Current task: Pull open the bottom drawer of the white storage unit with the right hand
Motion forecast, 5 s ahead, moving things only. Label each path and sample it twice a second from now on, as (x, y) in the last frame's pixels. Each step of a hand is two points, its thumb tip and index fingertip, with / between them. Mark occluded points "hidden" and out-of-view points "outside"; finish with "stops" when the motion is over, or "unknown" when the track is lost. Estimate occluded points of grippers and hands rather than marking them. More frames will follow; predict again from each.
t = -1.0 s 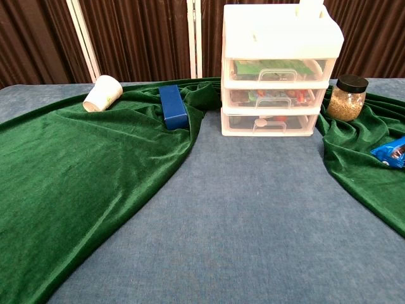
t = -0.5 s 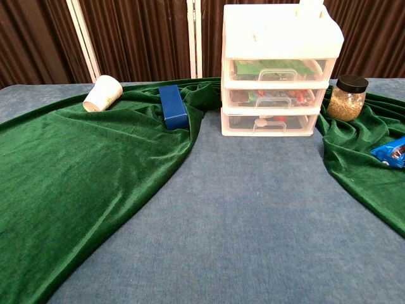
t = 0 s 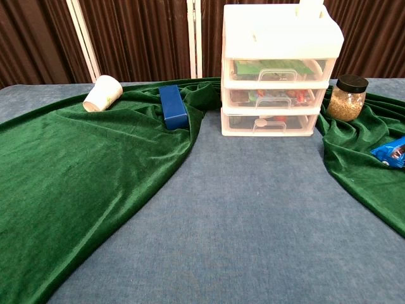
right robot hand: outside outside (330, 111)/(314, 85) (290, 129)/(280, 112) (275, 142)/(270, 130) (265, 142)/(263, 133) (259, 136)/(258, 128) (258, 133)/(256, 128) (255, 134)/(252, 130) (258, 138)/(247, 135) (263, 135)/(248, 128)

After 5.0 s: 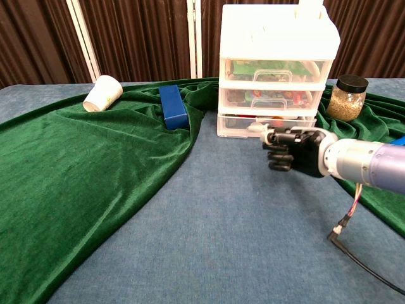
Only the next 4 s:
clear plastic drawer with markers: (265, 123) (265, 123) (265, 123) (265, 123) (265, 123) (265, 127) (270, 135) (274, 139) (275, 141)
right robot hand: (263, 135)/(248, 128) (286, 120)/(273, 102) (303, 127)/(290, 111) (297, 130)/(284, 117) (294, 132)/(281, 120) (293, 134)/(281, 130) (301, 144)/(290, 142) (307, 146)/(295, 121) (347, 133)/(332, 89)

